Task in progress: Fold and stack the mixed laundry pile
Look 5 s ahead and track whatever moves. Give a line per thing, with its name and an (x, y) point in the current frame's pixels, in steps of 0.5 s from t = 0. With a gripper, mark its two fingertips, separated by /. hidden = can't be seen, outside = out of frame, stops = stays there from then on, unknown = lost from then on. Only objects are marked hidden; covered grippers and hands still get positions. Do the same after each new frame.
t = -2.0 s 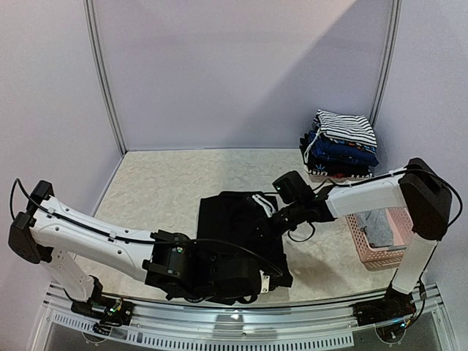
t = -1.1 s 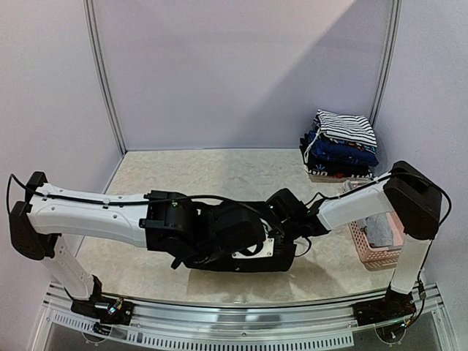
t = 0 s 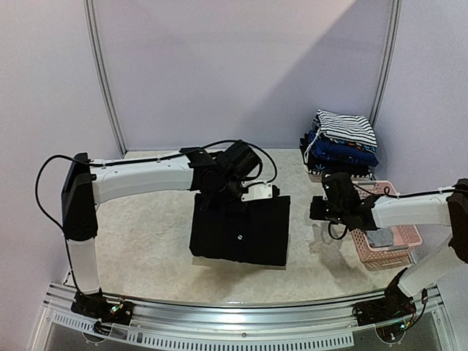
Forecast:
black buttoned garment: (240, 229) (239, 226) (240, 222) (240, 223) (240, 223) (240, 223) (240, 224) (239, 224) (238, 224) (236, 222) (234, 221)
robot's left gripper: (244, 200)/(244, 200) (243, 200)/(243, 200) (243, 197)/(243, 200) (225, 170)/(235, 191) (208, 182)/(222, 196) (212, 211)/(224, 221) (215, 225)/(226, 234) (209, 232)/(219, 240) (212, 217)/(224, 225) (222, 206)/(233, 213) (213, 207)/(223, 211)
robot's right gripper: (314, 205)/(315, 205) (316, 204)/(317, 204) (313, 205)/(315, 206) (299, 204)/(304, 204) (274, 212)/(278, 211) (251, 225)/(254, 224) (250, 232)/(252, 231) (257, 236)/(259, 236) (253, 217)/(255, 216) (256, 205)/(258, 206) (261, 204)/(263, 205)

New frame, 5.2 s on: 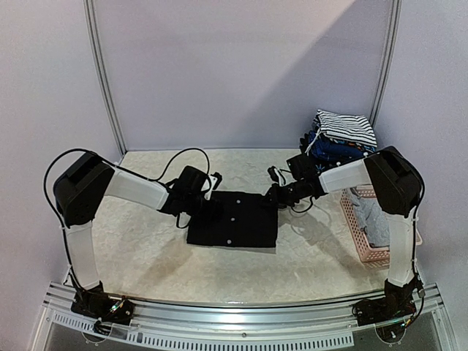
robot's left gripper: (211, 206)/(221, 210) (213, 201)/(223, 207) (216, 230)/(226, 237) (220, 230)/(229, 237) (226, 234)/(235, 241) (229, 234)/(237, 240) (225, 229)/(234, 236) (259, 227)/(264, 244) (272, 242)/(272, 258) (273, 244)/(273, 256) (274, 246)/(274, 251)
robot's right gripper: (261, 204)/(263, 204) (258, 198)/(261, 198) (245, 234)/(249, 233) (240, 239)/(243, 239) (248, 247)/(251, 246) (265, 244)/(268, 244) (284, 241)/(288, 240) (294, 226)/(303, 226) (310, 215)/(322, 218) stops

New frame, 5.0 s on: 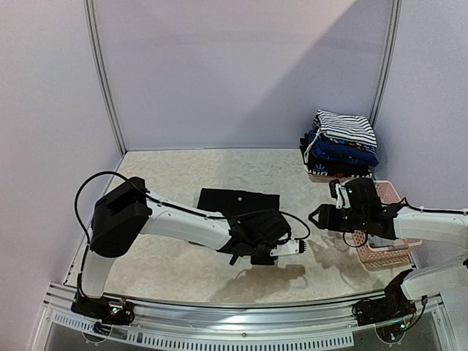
robot's left gripper: (274, 245)/(274, 252) (273, 247)/(273, 248) (272, 244)/(272, 244) (270, 236)/(270, 236) (269, 229)/(269, 229) (267, 223)/(267, 223) (266, 222)/(266, 222) (265, 221)/(265, 221) (265, 226)/(265, 226) (265, 230)/(265, 230) (257, 226)/(266, 246)
robot's right gripper: (309, 217)/(322, 220) (309, 215)/(322, 218) (302, 214)/(316, 218) (284, 212)/(300, 219) (273, 211)/(288, 219) (265, 209)/(279, 219) (259, 204)/(270, 215) (259, 205)/(267, 214) (263, 204)/(268, 210) stops

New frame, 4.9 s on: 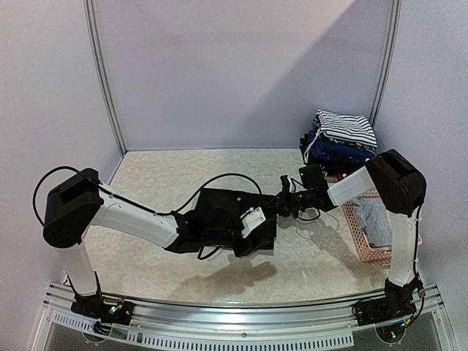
black buttoned garment: (234, 219) (238, 217) (245, 213) (261, 199) (280, 179) (294, 160) (305, 145) (315, 124) (325, 112) (341, 105) (343, 110)
robot's left gripper: (262, 227)/(268, 241) (245, 216)/(258, 241) (228, 215)/(243, 239) (219, 214)/(236, 237) (217, 214)/(234, 237) (218, 215)/(235, 239) (218, 216)/(235, 240) (219, 218)/(235, 241) (220, 219)/(236, 242) (223, 221)/(239, 245) (230, 220)/(245, 243)
robot's right gripper: (266, 207)/(267, 208) (267, 204)/(268, 205) (272, 196)/(273, 197) (281, 181)/(283, 181) (296, 153)/(297, 153) (306, 139)/(307, 138) (311, 120)/(313, 119) (323, 96)/(324, 96) (331, 83)/(333, 82) (350, 76)/(351, 76) (352, 83)/(353, 82)

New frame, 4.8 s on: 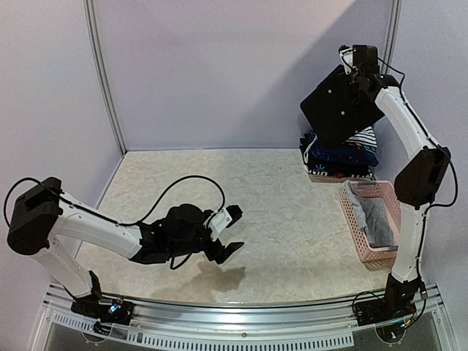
black buttoned garment: (341, 108) (347, 114) (351, 122) (352, 125) (352, 127) (352, 127) (352, 127) (350, 128) (346, 130) stops
robot's left gripper: (227, 221)/(242, 244) (235, 219)/(250, 242) (241, 221)/(256, 243) (243, 221)/(258, 243) (243, 222)/(258, 244) (239, 228)/(253, 249) (237, 228)/(251, 250) (236, 229)/(249, 251) (236, 229)/(249, 251) (234, 231)/(248, 252) (232, 230)/(246, 251)
robot's right gripper: (351, 78)/(352, 77) (363, 88)/(364, 88) (369, 104)/(371, 105) (373, 111)/(375, 112) (367, 109)/(384, 115) (368, 88)/(389, 96) (352, 100)/(371, 108) (333, 117)/(352, 121) (324, 119)/(344, 121) (326, 115)/(346, 118) (334, 86)/(356, 90)

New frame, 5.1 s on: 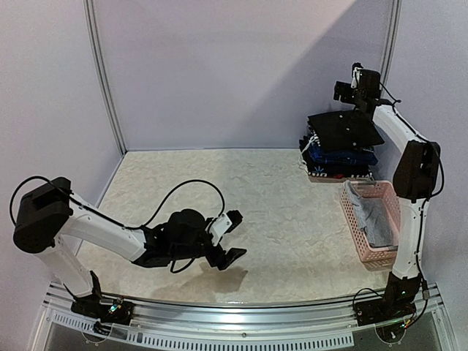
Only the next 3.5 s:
robot's left gripper: (231, 230)/(245, 251) (225, 227)/(241, 249) (213, 216)/(235, 239) (198, 201)/(223, 222) (180, 187)/(208, 203) (171, 186)/(199, 200) (165, 189)/(193, 201) (160, 190)/(187, 201)
robot's right gripper: (334, 87)/(357, 92) (318, 93)/(341, 99) (299, 106)/(324, 111) (301, 154)/(325, 156) (321, 169)/(344, 171) (349, 179)/(375, 188) (359, 192)/(385, 202) (364, 187)/(389, 197)

